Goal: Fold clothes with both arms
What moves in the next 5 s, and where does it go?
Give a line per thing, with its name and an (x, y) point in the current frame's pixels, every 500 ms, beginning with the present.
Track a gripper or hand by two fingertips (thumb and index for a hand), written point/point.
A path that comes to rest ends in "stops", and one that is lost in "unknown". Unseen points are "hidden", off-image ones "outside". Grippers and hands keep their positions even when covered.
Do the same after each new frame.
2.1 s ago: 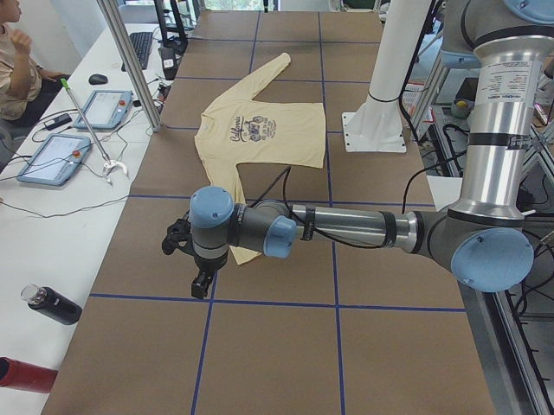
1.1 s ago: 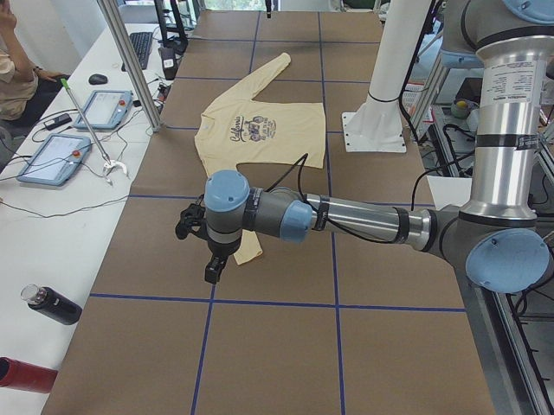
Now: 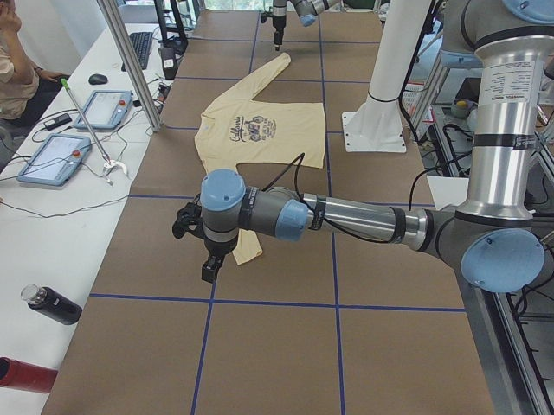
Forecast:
person's left hand (as seen): (4, 12)/(8, 3) (54, 67)/(59, 70) (60, 80)/(65, 83) (60, 85)/(65, 87) (59, 85)/(64, 88) (44, 73)/(50, 78) (30, 62)/(35, 69) (40, 70)/(45, 75) (60, 86)/(65, 89) stops
person's right hand (as seen): (55, 80)/(68, 76) (61, 77)/(69, 76) (38, 65)/(38, 67) (13, 52)/(7, 57) (7, 43)/(3, 48) (18, 38)/(18, 43) (29, 32)/(34, 38) (46, 50)/(53, 52) (67, 77)/(74, 74) stops
robot's left gripper: (213, 278)/(227, 250) (213, 278)/(227, 250) (212, 277)/(226, 249) (211, 277)/(226, 249) (211, 278)/(226, 250) (210, 276)/(225, 249) (205, 275)/(222, 248) stops
robot's right gripper: (278, 52)/(281, 46) (280, 56)/(283, 51) (281, 56)/(284, 51) (283, 56)/(285, 53) (283, 55)/(283, 55) (278, 54)/(278, 54) (251, 56)/(251, 56) (223, 60)/(223, 60) (208, 83)/(208, 83) (213, 108)/(213, 108) (217, 119)/(217, 119)

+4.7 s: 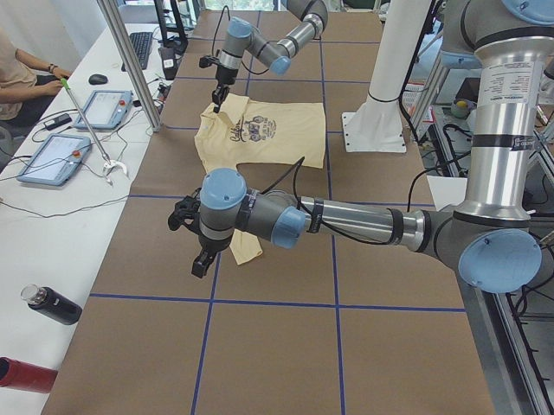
person's left hand (as seen): (60, 82)/(65, 86) (57, 87)/(62, 90) stops
person's right hand (as seen): (66, 77)/(73, 75) (66, 77)/(73, 75) (67, 77)/(73, 75) (61, 78)/(66, 77) (52, 79)/(58, 80) (44, 79)/(49, 83) (44, 80)/(49, 83) (46, 80)/(51, 84) stops
robot's left gripper: (203, 272)/(220, 246) (202, 271)/(220, 245) (200, 271)/(218, 245) (198, 271)/(213, 245) (212, 261)/(223, 237) (227, 272)/(237, 249) (232, 267)/(238, 253) (232, 266)/(238, 253) (233, 267)/(239, 253) stops
robot's right gripper: (216, 113)/(216, 113) (216, 123)/(216, 122) (210, 130)/(216, 127) (203, 122)/(217, 118) (213, 105)/(225, 101) (219, 95)/(230, 90) stops

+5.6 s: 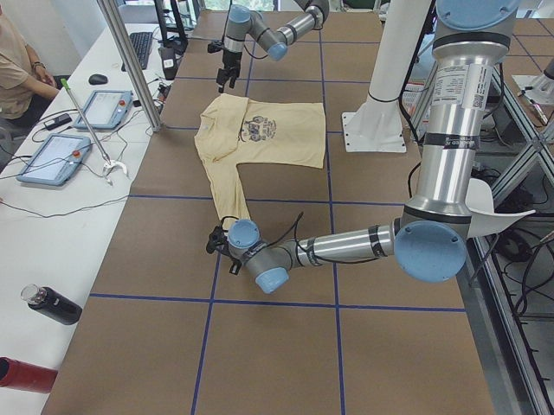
yellow long-sleeved shirt: (250, 144) (251, 142) (252, 140) (254, 137) (255, 133) stops
person's right hand (as seen): (49, 80)/(56, 85) (46, 79)/(52, 84) (43, 78)/(48, 84) (48, 78)/(53, 82) (56, 77)/(62, 79) (65, 77)/(71, 76) (66, 77)/(72, 75) (66, 77)/(72, 75) (67, 77)/(73, 75) (73, 69)/(78, 71) (69, 71)/(74, 73)
robot's left gripper: (240, 262)/(240, 261) (243, 240)/(243, 240) (222, 180)/(222, 180) (217, 118)/(217, 118) (230, 81)/(230, 80) (234, 72)/(234, 72) (237, 75)/(237, 75) (244, 75)/(244, 75) (250, 80)/(250, 70) (249, 87)/(249, 74) (244, 111)/(245, 98)
robot's right gripper: (221, 94)/(231, 89) (221, 89)/(231, 85) (225, 65)/(234, 61) (228, 55)/(236, 51) (229, 55)/(236, 50) (228, 56)/(236, 51) (228, 56)/(236, 51) (226, 52)/(234, 48) (226, 53)/(234, 48) (232, 66)/(241, 61) (264, 84)/(274, 80)

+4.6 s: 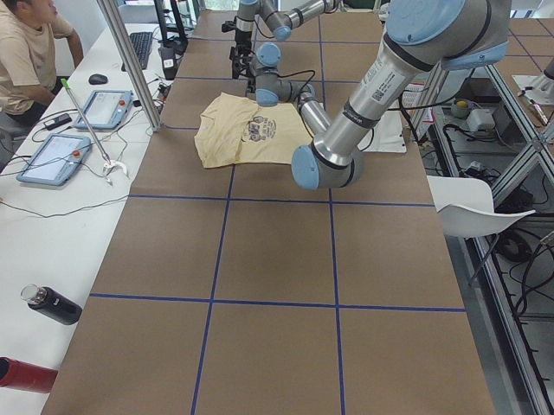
green-handled reacher stick: (94, 133) (94, 133) (94, 133) (94, 133) (65, 79) (31, 16) hidden hidden hidden hidden hidden
person's left hand (as seen): (54, 95)/(59, 99) (61, 84)/(64, 91) (65, 77)/(65, 90) (69, 70)/(66, 89) (51, 43)/(52, 58) (30, 12)/(36, 22) outside outside outside outside outside
person's right hand (as seen): (74, 68)/(79, 70) (69, 71)/(74, 73) outside outside outside (66, 32)/(71, 39) (71, 25)/(77, 31) (78, 17)/(84, 21) (84, 10)/(92, 11) outside outside
robot's left gripper: (248, 89)/(249, 77) (242, 115)/(244, 102) (238, 128)/(241, 115) (238, 129)/(241, 115) (238, 129)/(241, 114) (238, 129)/(241, 114) (238, 129)/(241, 114) (238, 130)/(241, 114) (237, 134)/(240, 119) (253, 141)/(253, 125) (297, 153)/(293, 134)
robot's right gripper: (235, 69)/(244, 64) (270, 86)/(280, 82) (302, 98)/(311, 94) (312, 104)/(320, 99) (313, 105)/(321, 101) (315, 105)/(322, 101) (316, 106)/(323, 102) (318, 107)/(323, 103) (321, 104)/(321, 104) (323, 99)/(323, 99) (323, 98)/(324, 98)

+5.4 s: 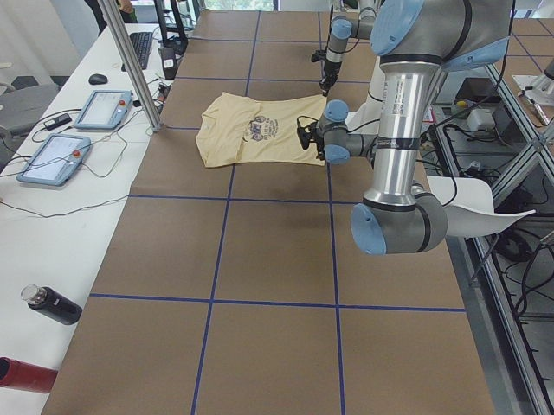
yellow long-sleeved shirt: (259, 131) (259, 130) (260, 130) (260, 130) (260, 130) (263, 130) (267, 130) (272, 130) (268, 131) (263, 132) (258, 132)
robot's left gripper: (317, 157)/(310, 139) (326, 167)/(320, 153) (325, 167)/(321, 157) (324, 167)/(320, 158) (324, 167)/(321, 159) (322, 163)/(322, 162) (325, 155)/(325, 155) (343, 141)/(343, 141) (347, 132)/(347, 132) (326, 129)/(325, 129) (282, 139)/(282, 138)
robot's right gripper: (325, 97)/(325, 97) (326, 96)/(326, 96) (326, 97)/(326, 97) (326, 97)/(326, 97) (326, 97)/(326, 97) (326, 97)/(326, 97) (326, 96)/(326, 96) (332, 91)/(332, 91) (333, 84)/(333, 84) (309, 78)/(309, 78) (273, 72)/(273, 72)

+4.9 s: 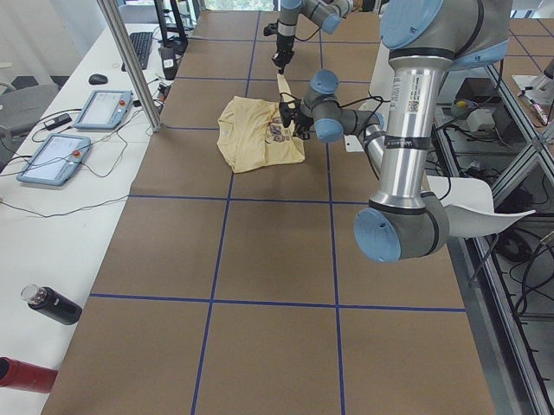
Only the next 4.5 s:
yellow long-sleeved shirt: (260, 132) (255, 133) (250, 133) (246, 133) stops
robot's left gripper: (296, 135)/(295, 135) (257, 141)/(257, 141) (228, 150)/(228, 150) (216, 159)/(216, 159) (211, 162)/(211, 161) (210, 162)/(210, 158) (210, 157)/(210, 150) stops
robot's right gripper: (282, 75)/(282, 75) (255, 73)/(255, 73) (230, 85)/(230, 85) (221, 93)/(221, 93) (219, 95)/(219, 95) (214, 95)/(217, 94) (212, 93)/(222, 89) (232, 93)/(244, 91) (250, 95)/(261, 94) (254, 100)/(265, 98)

